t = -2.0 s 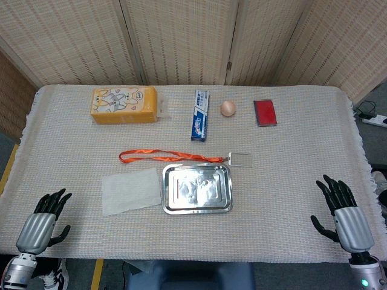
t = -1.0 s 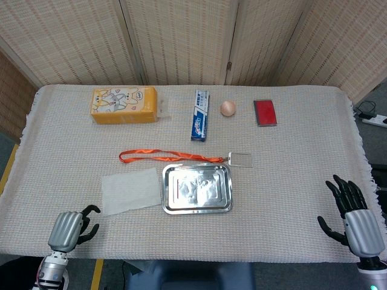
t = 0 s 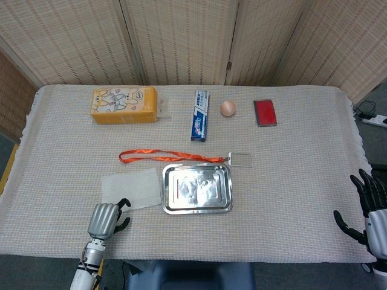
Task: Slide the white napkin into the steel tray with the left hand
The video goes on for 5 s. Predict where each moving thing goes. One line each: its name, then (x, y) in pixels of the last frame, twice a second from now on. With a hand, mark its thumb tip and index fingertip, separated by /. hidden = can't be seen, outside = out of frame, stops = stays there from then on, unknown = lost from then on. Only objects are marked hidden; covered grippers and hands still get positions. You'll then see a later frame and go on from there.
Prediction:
white napkin: (131, 191) (131, 191) (131, 191) (131, 190) (131, 189) (130, 187) (139, 182) (157, 180) (168, 183) stops
left hand: (129, 218)/(129, 206) (132, 216)/(134, 203) (134, 213)/(135, 201) (132, 209)/(134, 201) (131, 207)/(132, 202) (129, 201)/(130, 198) (133, 194)/(135, 190) (147, 191)/(149, 188) (160, 196)/(162, 193) (158, 202)/(164, 194) (151, 209)/(161, 191)
right hand: (335, 211)/(351, 176) (336, 210)/(353, 174) (337, 209)/(354, 173) (336, 209)/(352, 173) (335, 208)/(350, 173) (335, 209)/(350, 174) (336, 211)/(353, 175) (341, 213)/(361, 177) (349, 214)/(372, 178) (347, 214)/(370, 176) (344, 213)/(365, 176)

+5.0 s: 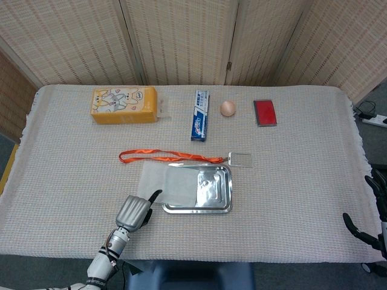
white napkin: (168, 183) (168, 183) (169, 187) (174, 189) (181, 190) (188, 189) (194, 190) (199, 190) (202, 190) stops
left hand: (151, 209)/(161, 191) (155, 209)/(166, 195) (158, 213)/(168, 202) (163, 216)/(174, 206) (170, 218)/(181, 207) (177, 217)/(188, 205) (182, 219)/(194, 206) (186, 220)/(198, 207) (188, 220)/(201, 204) (178, 214)/(191, 194) (125, 210)/(131, 181)
right hand: (344, 213)/(365, 176) (344, 213)/(365, 175) (345, 213)/(366, 175) (348, 213)/(370, 175) (351, 214)/(375, 177) (357, 214)/(382, 178) (360, 215)/(385, 180) (363, 216)/(386, 181) (363, 216)/(386, 181) (363, 217)/(385, 182) (349, 219)/(371, 183)

